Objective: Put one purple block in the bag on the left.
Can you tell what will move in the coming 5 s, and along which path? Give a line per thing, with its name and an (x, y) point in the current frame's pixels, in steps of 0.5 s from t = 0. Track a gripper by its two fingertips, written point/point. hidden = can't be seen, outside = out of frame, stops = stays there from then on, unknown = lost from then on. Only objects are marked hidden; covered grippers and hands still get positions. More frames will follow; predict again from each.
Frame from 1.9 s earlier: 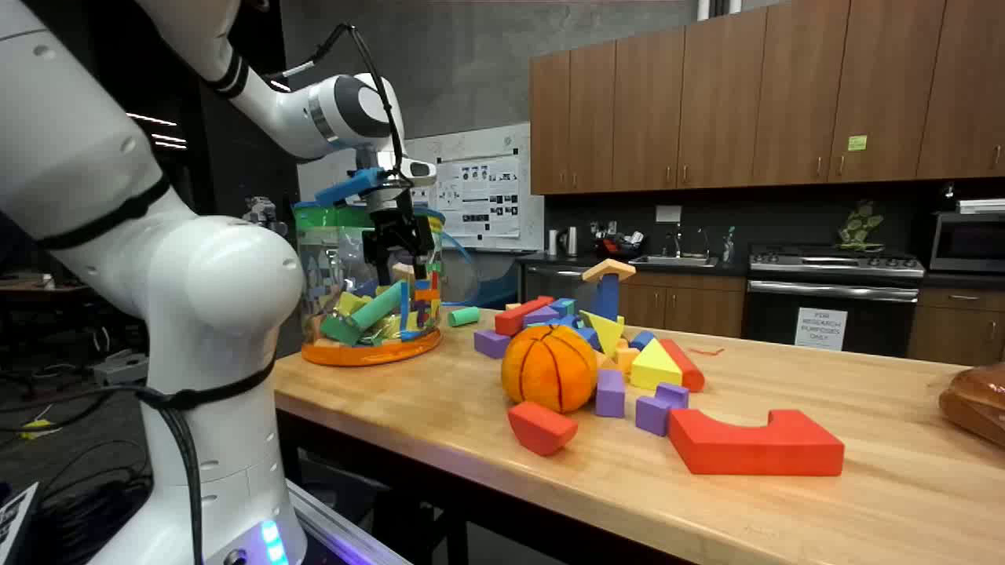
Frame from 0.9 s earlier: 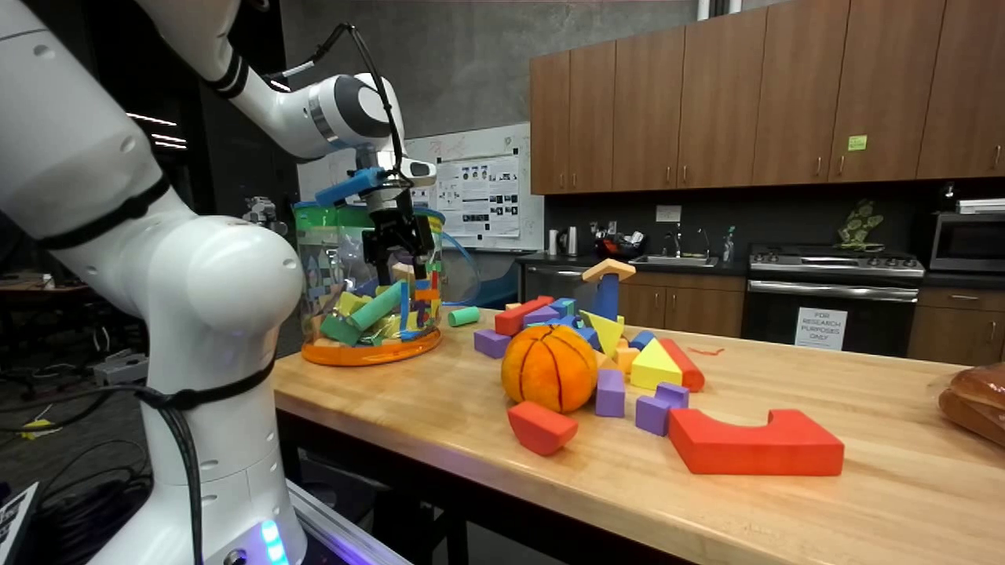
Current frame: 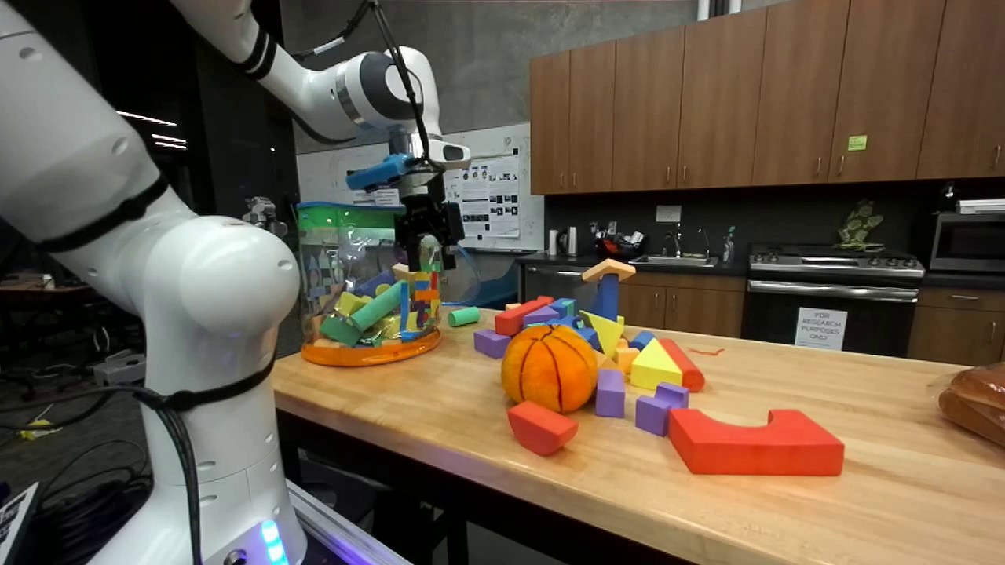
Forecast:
gripper: (449, 271)/(416, 273) (507, 252)/(472, 250) (545, 273)/(505, 266) (590, 308)/(549, 293) (635, 341)/(591, 316) (670, 337)/(626, 313) (670, 340)/(626, 315) (648, 360)/(608, 333) (661, 395)/(626, 363) (703, 405)/(667, 373) (738, 382)/(692, 361)

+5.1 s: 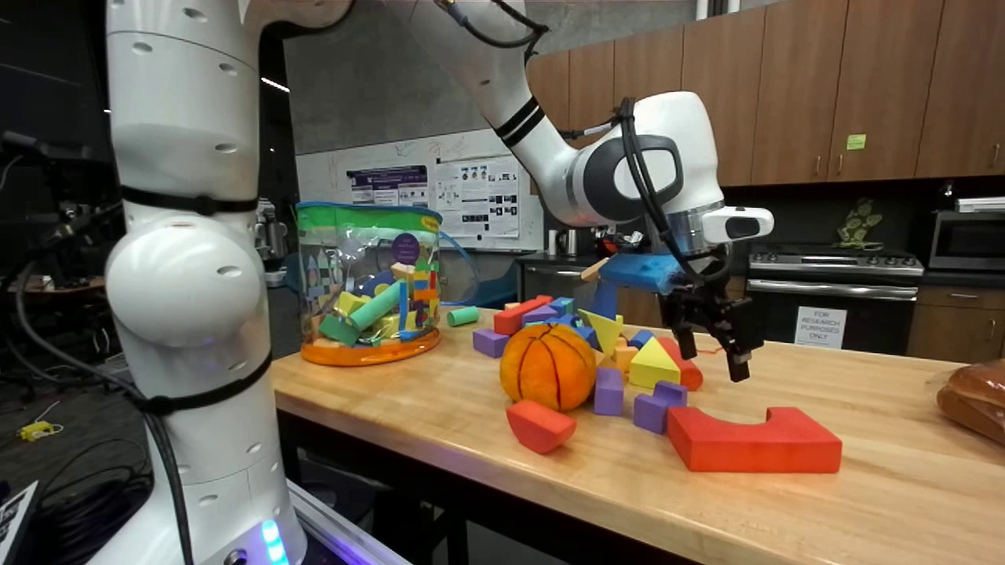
purple notched block: (661, 410) (661, 410) (661, 410) (662, 408) (661, 405) (656, 405) (651, 405) (647, 404) (657, 405) (682, 371) (689, 261)
red arch block: (754, 443) (754, 443) (754, 443) (754, 443) (754, 443) (754, 443) (754, 443) (754, 443) (761, 444) (775, 447) (780, 450)
gripper: (739, 380)/(691, 360) (692, 379)/(643, 362) (660, 383)/(615, 361) (723, 409)/(668, 383) (734, 404)/(678, 381) (714, 394)/(661, 374) (687, 402)/(638, 379) (673, 412)/(628, 387) (676, 420)/(655, 407) (739, 413)/(713, 402) (783, 296)/(752, 293)

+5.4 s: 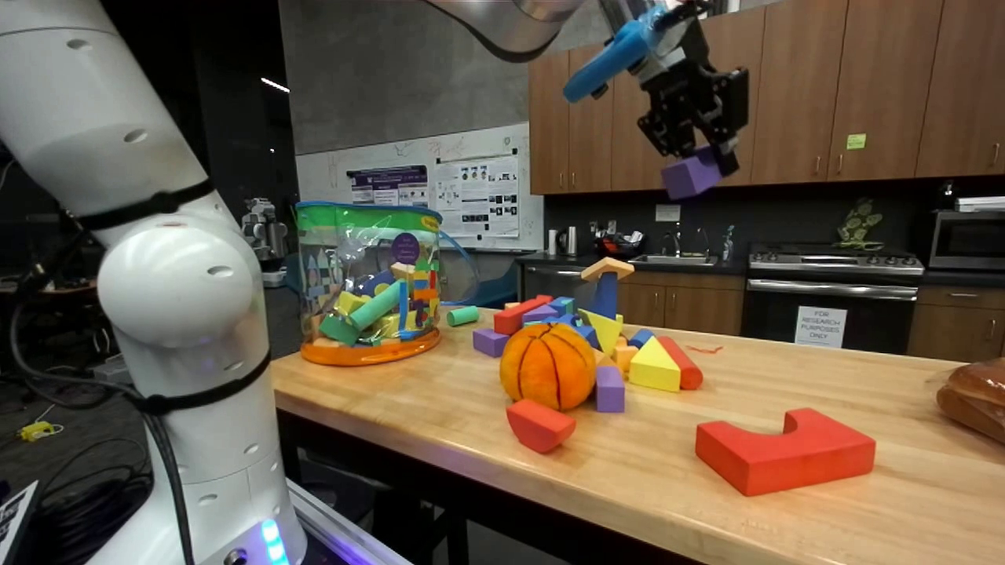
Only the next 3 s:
purple notched block: (694, 173) (586, 151) (496, 134) (442, 128) (409, 134) (393, 182) (383, 255)
gripper: (734, 179)/(706, 185) (605, 132)/(587, 143) (519, 131)/(506, 144) (461, 122)/(449, 135) (427, 130)/(415, 141) (395, 163)/(382, 172) (392, 173)/(374, 187)

